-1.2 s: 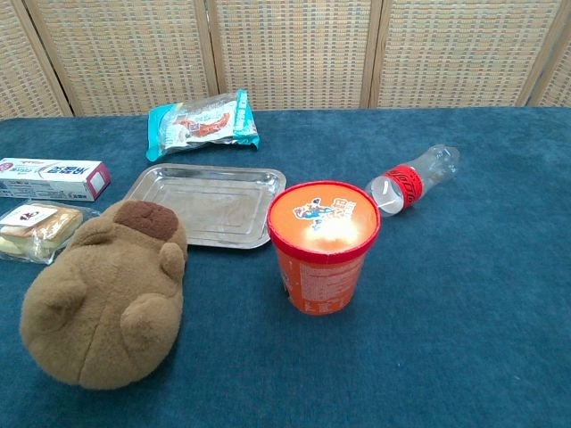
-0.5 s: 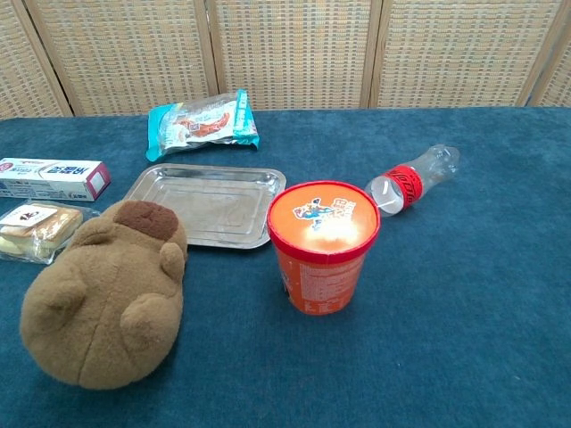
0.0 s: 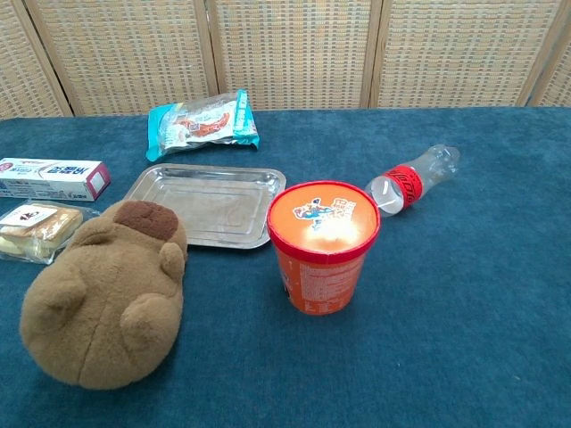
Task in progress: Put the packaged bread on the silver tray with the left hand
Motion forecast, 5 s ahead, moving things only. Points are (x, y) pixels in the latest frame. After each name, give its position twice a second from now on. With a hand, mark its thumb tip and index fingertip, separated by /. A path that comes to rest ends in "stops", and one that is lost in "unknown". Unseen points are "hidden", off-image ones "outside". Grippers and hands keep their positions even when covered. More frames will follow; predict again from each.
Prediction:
packaged bread in clear wrapper: (39, 231) (39, 231) (39, 231) (39, 231) (40, 230) (45, 222) (63, 200) (117, 166) (164, 184) (187, 196) (187, 196)
left robot hand: outside outside (0, 245)/(26, 171) (5, 250)/(41, 184) (15, 241)/(48, 193) (23, 225)/(50, 195) (40, 202)/(68, 172) (98, 168)/(121, 140) (147, 187)/(173, 137) (152, 186)/(183, 113) (122, 165)/(159, 83)

